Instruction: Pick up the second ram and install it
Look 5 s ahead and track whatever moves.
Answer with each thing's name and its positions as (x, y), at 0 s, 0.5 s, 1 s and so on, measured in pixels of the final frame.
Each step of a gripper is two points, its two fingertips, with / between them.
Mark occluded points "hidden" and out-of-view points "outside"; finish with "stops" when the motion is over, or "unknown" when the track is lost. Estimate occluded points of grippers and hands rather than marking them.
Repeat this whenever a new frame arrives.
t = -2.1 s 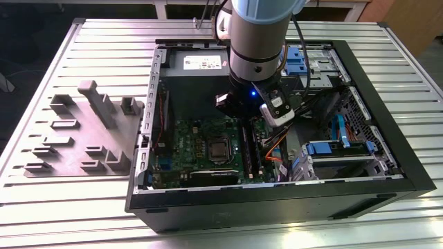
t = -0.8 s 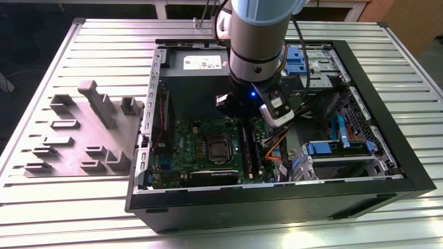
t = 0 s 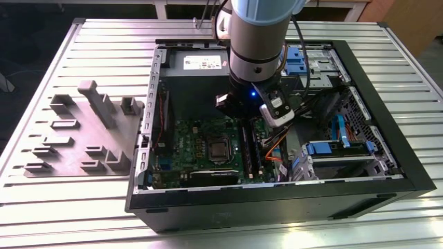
gripper: (240, 130)/(240, 130) (240, 128)/(240, 128) (240, 129)/(240, 129) (241, 133)/(241, 133) (242, 137)/(242, 137) (243, 142)/(242, 142) (243, 148)/(243, 148) (244, 152)/(244, 152) (244, 155)/(244, 155) stops

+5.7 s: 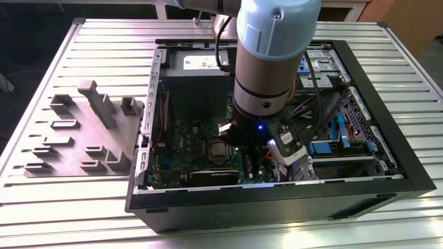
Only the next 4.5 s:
gripper: (244, 157)/(244, 157) (244, 157)/(244, 157) (244, 157)/(244, 157) (244, 156)/(244, 156) (245, 154)/(245, 154) (246, 150)/(246, 150) (246, 150)/(246, 150) (245, 146)/(245, 146) (244, 141)/(244, 141) (245, 139)/(245, 139)

